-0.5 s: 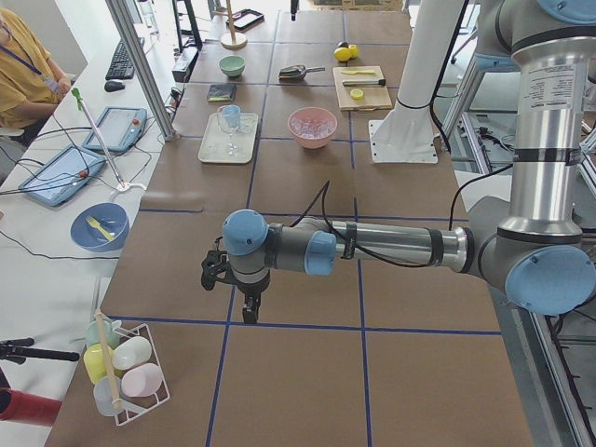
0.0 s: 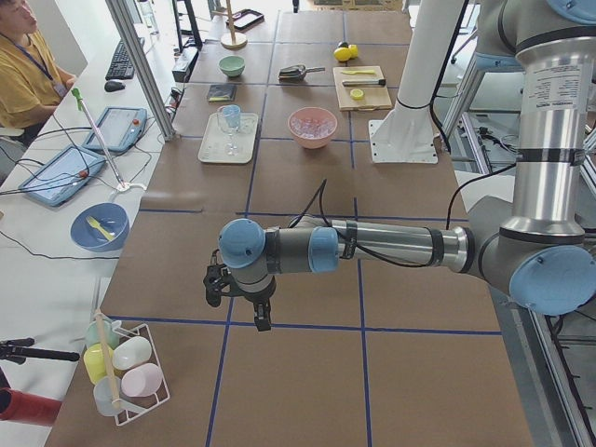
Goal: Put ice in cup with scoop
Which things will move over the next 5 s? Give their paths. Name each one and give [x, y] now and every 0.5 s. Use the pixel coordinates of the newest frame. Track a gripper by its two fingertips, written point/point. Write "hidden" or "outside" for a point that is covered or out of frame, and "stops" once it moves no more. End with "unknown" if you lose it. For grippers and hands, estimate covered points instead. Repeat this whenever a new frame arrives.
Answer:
robot's left gripper: [266, 322]/[265, 287] [264, 321]/[263, 287] [260, 318]/[260, 284] [257, 316]/[258, 281] [250, 311]/[252, 277] [244, 305]/[247, 271] [242, 309]/[246, 275] [244, 311]/[247, 277] [244, 320]/[248, 286] [258, 332]/[263, 298] [266, 329]/[271, 295]

